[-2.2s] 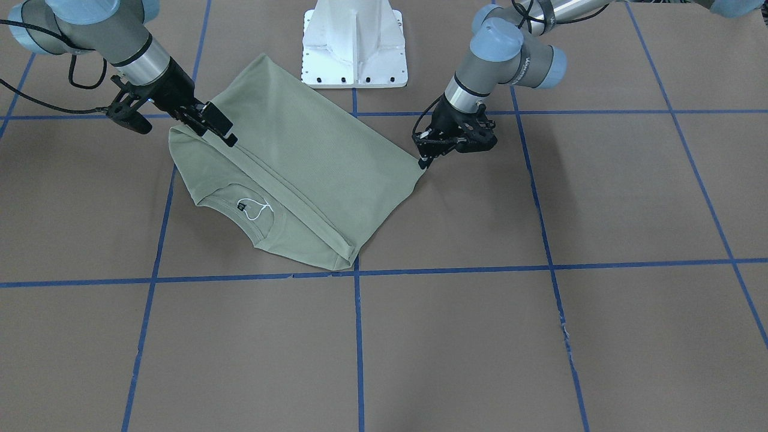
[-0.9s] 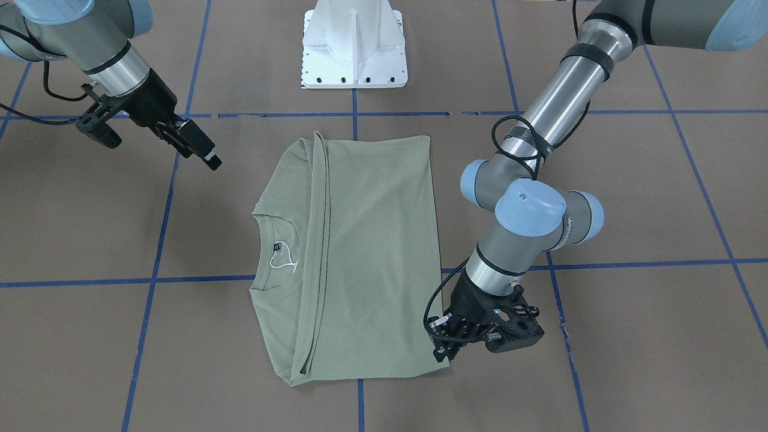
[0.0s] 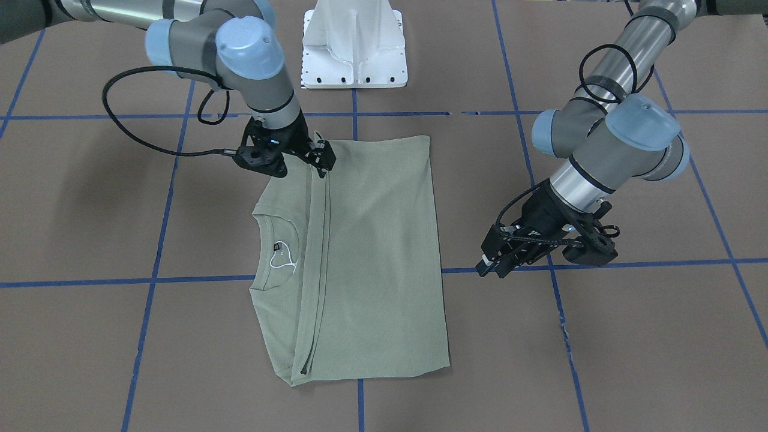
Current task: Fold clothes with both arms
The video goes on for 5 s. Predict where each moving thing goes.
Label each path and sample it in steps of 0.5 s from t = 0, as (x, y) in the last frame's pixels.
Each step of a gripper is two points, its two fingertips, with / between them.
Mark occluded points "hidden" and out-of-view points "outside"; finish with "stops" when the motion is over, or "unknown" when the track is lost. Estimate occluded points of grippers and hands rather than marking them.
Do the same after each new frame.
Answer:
robot's left gripper: (500, 274)/(482, 273) (509, 272)/(491, 271) (510, 272)/(492, 271) (511, 272)/(493, 271) (511, 272)/(493, 271) (512, 271)/(494, 270) (518, 266)/(501, 265) (519, 265)/(501, 263) (516, 262)/(499, 261) (513, 258)/(496, 256) (514, 249)/(497, 245)
robot's right gripper: (339, 162)/(298, 156) (341, 154)/(303, 153) (333, 153)/(295, 151) (308, 153)/(269, 152) (257, 153)/(215, 153) (291, 163)/(248, 165) (340, 197)/(297, 198) (331, 225)/(289, 224) (283, 249)/(239, 248) (254, 261)/(206, 261) (285, 245)/(240, 238)

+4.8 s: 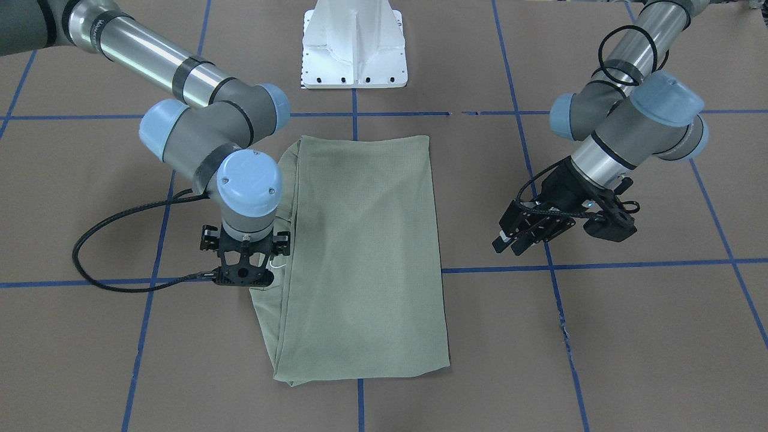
robot's left gripper: (513, 254)/(496, 251) (517, 244)/(499, 241) (521, 237)/(503, 233) (520, 231)/(502, 227) (520, 232)/(502, 228) (521, 229)/(503, 225) (521, 229)/(504, 225) (522, 229)/(504, 225) (522, 229)/(505, 225) (516, 225)/(499, 222) (471, 180)/(457, 178)
robot's right gripper: (267, 256)/(220, 254) (298, 219)/(255, 209) (295, 190)/(259, 176) (304, 174)/(269, 160) (312, 163)/(281, 148) (318, 154)/(289, 139) (315, 156)/(286, 141) (312, 159)/(288, 145) (305, 155)/(297, 150) (304, 146)/(303, 146) (302, 141)/(301, 141)

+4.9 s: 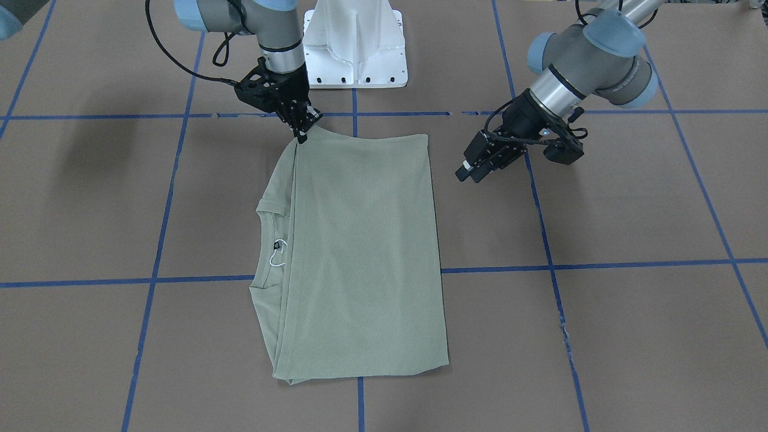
olive green T-shirt: (354, 258) (354, 256) (354, 256) (354, 256) (354, 256) (354, 256) (354, 251) (353, 241) (353, 233) stops
robot's left gripper: (474, 183)/(460, 182) (457, 154)/(444, 154) (440, 138)/(427, 141) (425, 138)/(411, 142) (429, 141)/(415, 145) (434, 142)/(420, 146) (425, 143)/(422, 144) (421, 131)/(420, 131) (414, 95)/(413, 95) (407, 79)/(406, 79) (421, 142)/(420, 142)
robot's right gripper: (302, 142)/(301, 141) (305, 136)/(304, 135) (305, 135)/(303, 135) (305, 135)/(303, 135) (306, 135)/(304, 134) (306, 135)/(305, 134) (306, 135)/(305, 134) (307, 133)/(306, 132) (302, 105)/(301, 104) (299, 95)/(298, 95) (293, 150)/(292, 149)

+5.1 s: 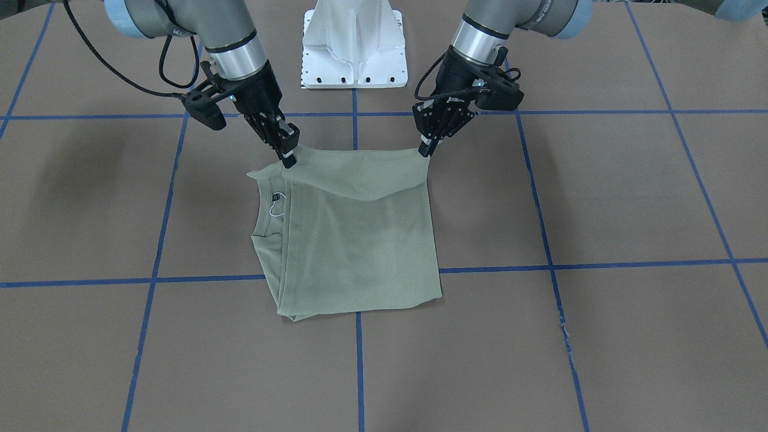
olive green T-shirt: (349, 229) (347, 237) (346, 245) stops
robot's left gripper: (424, 155)/(423, 156) (429, 209)/(428, 209) (434, 255)/(433, 255) (485, 313)/(467, 316) (505, 298)/(487, 298) (616, 250)/(595, 244) (757, 218)/(732, 210) outside outside stops
robot's right gripper: (291, 163)/(290, 162) (292, 224)/(291, 223) (293, 268)/(291, 267) (235, 342)/(207, 328) (166, 343)/(124, 328) outside outside outside outside outside outside

